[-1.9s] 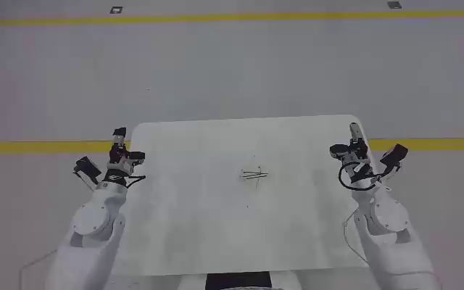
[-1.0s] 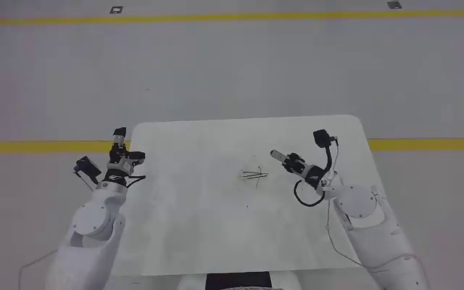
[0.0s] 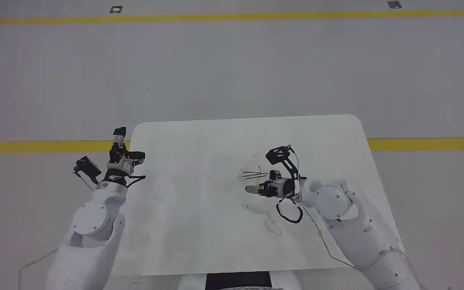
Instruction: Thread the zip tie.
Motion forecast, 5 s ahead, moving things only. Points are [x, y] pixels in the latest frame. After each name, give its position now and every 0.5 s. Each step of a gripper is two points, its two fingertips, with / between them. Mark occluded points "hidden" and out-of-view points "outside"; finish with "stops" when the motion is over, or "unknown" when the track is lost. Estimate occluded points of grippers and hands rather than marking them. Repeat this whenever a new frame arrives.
robot's right gripper: [245, 190]/[272, 178] [236, 183]/[261, 158] [235, 185]/[258, 158] [237, 186]/[253, 152] [240, 186]/[254, 152] [244, 195]/[256, 161] [244, 192]/[257, 159] [249, 189]/[261, 155] [253, 179]/[258, 167] [252, 175]/[255, 170] [252, 175]/[255, 169]

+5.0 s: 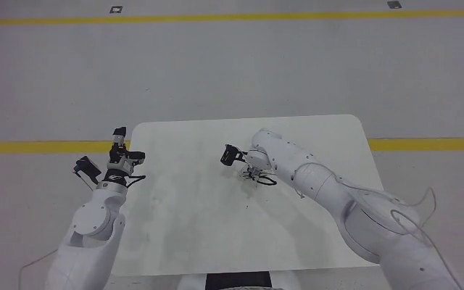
black zip tie: [255, 173] [255, 173] [255, 172] [256, 168] [245, 156] [237, 147] [223, 132] [208, 120] [207, 112] [208, 107] [207, 107]
robot's right gripper: [252, 175]/[255, 169] [252, 175]/[254, 171] [253, 173]/[253, 173] [254, 171]/[254, 170] [247, 162]/[248, 162] [236, 149]/[237, 148] [222, 131]/[222, 130] [203, 116]/[203, 116] [204, 113]/[204, 112] [206, 105]/[206, 105] [206, 104]/[206, 104]

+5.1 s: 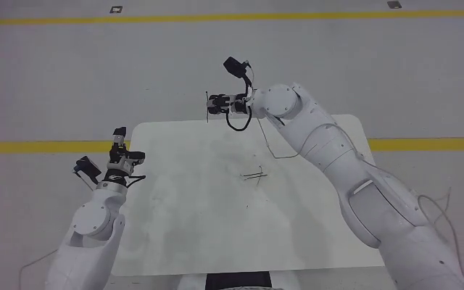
black zip tie: [207, 107] [212, 114] [216, 121] [217, 123] [216, 125] [214, 126] [210, 125] [207, 126] [205, 127] stops
robot's left gripper: [138, 154]/[121, 129] [138, 154]/[121, 129] [138, 154]/[121, 129] [137, 150]/[131, 128] [134, 142]/[159, 142] [153, 136]/[189, 162] [159, 135]/[193, 166] [170, 127]/[198, 159] [174, 127]/[201, 159] [177, 122]/[204, 153] [180, 123]/[201, 147]
robot's right gripper: [206, 104]/[206, 104] [210, 108]/[210, 108] [216, 118]/[216, 118] [216, 120]/[216, 121] [216, 123]/[216, 123] [213, 124]/[214, 124] [210, 127]/[211, 127] [206, 125]/[206, 126] [204, 128]/[204, 128] [203, 126]/[203, 126] [204, 122]/[205, 122]

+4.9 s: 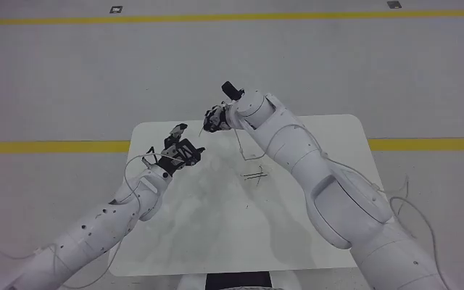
black zip tie: [204, 125] [202, 124] [201, 124] [200, 125] [199, 125] [199, 125] [197, 126] [194, 127] [190, 127] [195, 132] [197, 139]
robot's left gripper: [177, 122]/[202, 150] [185, 126]/[199, 143] [188, 127]/[197, 138] [189, 129]/[195, 135] [192, 131]/[193, 132] [192, 132]/[192, 132] [192, 131]/[192, 131] [186, 132]/[186, 132] [183, 129]/[183, 130] [187, 138]/[187, 138] [187, 141]/[188, 141]
robot's right gripper: [204, 123]/[204, 123] [202, 122]/[203, 123] [201, 123]/[201, 123] [199, 124]/[199, 124] [198, 125]/[198, 125] [197, 124]/[198, 125] [190, 111]/[213, 129] [212, 98]/[237, 122] [215, 97]/[238, 121] [217, 108]/[233, 132] [223, 107]/[229, 137]

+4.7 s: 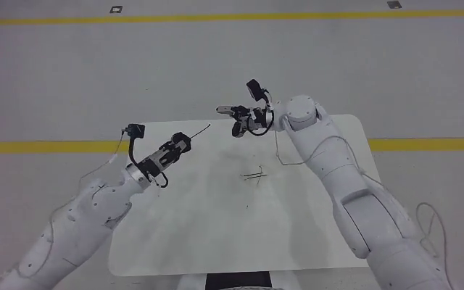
black zip tie: [198, 134] [197, 142] [196, 150] [197, 153] [197, 153] [197, 153] [197, 153] [197, 153] [198, 153] [197, 155] [195, 157]
robot's left gripper: [188, 138]/[188, 138] [183, 145]/[183, 145] [186, 156]/[186, 156] [185, 158]/[185, 158] [185, 158]/[185, 158] [185, 158]/[185, 158] [185, 158]/[185, 158] [185, 158]/[185, 158] [185, 158]/[185, 158] [187, 162]/[178, 147] [189, 169]/[173, 147]
robot's right gripper: [217, 108]/[233, 131] [224, 115]/[227, 144] [218, 122]/[221, 151] [213, 130]/[216, 155] [210, 147]/[210, 148] [209, 144]/[211, 152] [208, 147]/[209, 153] [207, 147]/[208, 151] [207, 149]/[207, 150] stops

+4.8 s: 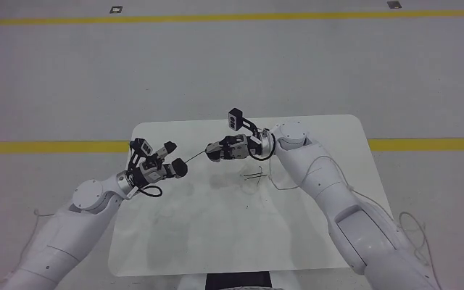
black zip tie: [196, 156] [193, 158] [190, 160] [189, 161] [190, 162] [190, 163] [190, 164] [188, 163] [182, 164] [165, 152] [161, 149]
robot's left gripper: [185, 167]/[172, 145] [192, 175]/[173, 153] [195, 171]/[176, 150] [195, 170]/[179, 148] [197, 163]/[191, 154] [196, 162]/[192, 155] [196, 161]/[195, 158] [194, 161]/[194, 160] [186, 161]/[186, 161] [172, 149]/[172, 148] [166, 147]/[166, 147]
robot's right gripper: [205, 150]/[205, 151] [202, 155]/[202, 156] [197, 157]/[197, 157] [197, 159]/[197, 159] [199, 160]/[199, 161] [198, 161]/[198, 161] [198, 161]/[198, 161] [199, 159]/[200, 162] [215, 142]/[225, 163] [219, 140]/[233, 157] [223, 147]/[241, 158]

